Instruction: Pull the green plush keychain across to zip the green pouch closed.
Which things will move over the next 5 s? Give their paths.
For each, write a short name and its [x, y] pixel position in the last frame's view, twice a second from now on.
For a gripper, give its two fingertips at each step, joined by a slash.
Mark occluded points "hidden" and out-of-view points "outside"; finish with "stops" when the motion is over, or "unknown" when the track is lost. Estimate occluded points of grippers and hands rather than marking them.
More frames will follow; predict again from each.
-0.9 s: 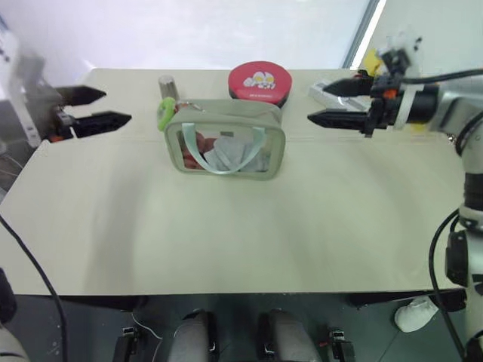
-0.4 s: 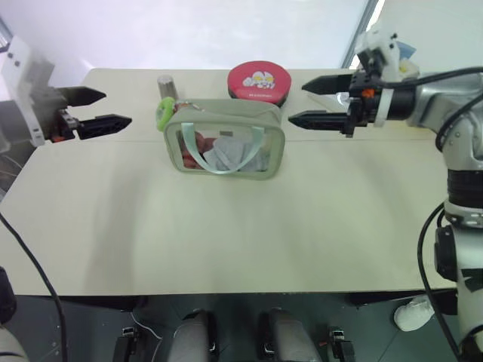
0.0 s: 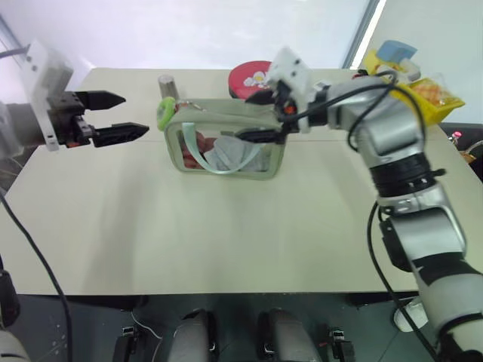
green zippered pouch: [225, 139] [223, 139] [232, 145] [237, 161] [239, 167] [239, 170] [239, 171] [237, 170] [235, 170] stops
green plush keychain: [166, 113] [163, 113] [169, 118] [171, 139] [172, 147] [171, 148] [172, 148] [176, 134] [194, 134] [212, 136] [210, 133]
left gripper: [126, 100]/[149, 128] [137, 106]/[162, 134] [129, 103]/[156, 130] [130, 112]/[156, 137] [129, 124]/[154, 148] [125, 121]/[153, 140] [147, 130]/[170, 148] [166, 125]/[177, 136] [192, 130]/[194, 134] [195, 114]/[212, 137] [176, 137]/[194, 165]
right gripper: [244, 100]/[234, 135] [243, 116]/[237, 131] [258, 117]/[254, 127] [274, 129]/[271, 149] [284, 148]/[281, 171] [282, 160]/[279, 171] [280, 161]/[277, 170] [279, 158]/[275, 167] [277, 155]/[273, 164] [276, 154]/[272, 163] [273, 153]/[269, 161]

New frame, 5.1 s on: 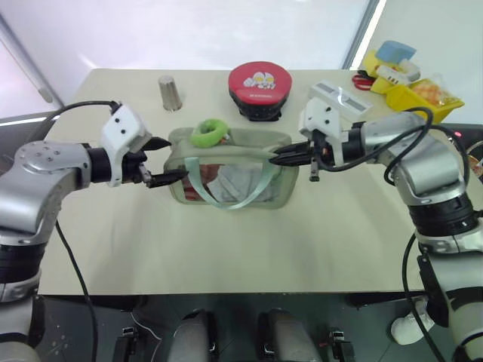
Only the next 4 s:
green plush keychain: [209, 133] [209, 130] [212, 128] [213, 127] [246, 109] [290, 130] [310, 178] [302, 182] [300, 184]
left gripper: [171, 143]/[189, 172] [177, 156]/[181, 161] [179, 155]/[183, 161] [179, 155]/[183, 160] [179, 153]/[183, 159] [178, 153]/[183, 158] [180, 153]/[185, 158] [169, 145]/[185, 169] [155, 140]/[176, 166]
right gripper: [272, 152]/[268, 161] [267, 149]/[263, 168] [215, 105]/[210, 133] [209, 122]/[205, 141] [244, 104]/[242, 112] [289, 126]/[288, 131] [311, 171]/[309, 177] [326, 146]/[312, 169] [337, 132]/[321, 161]

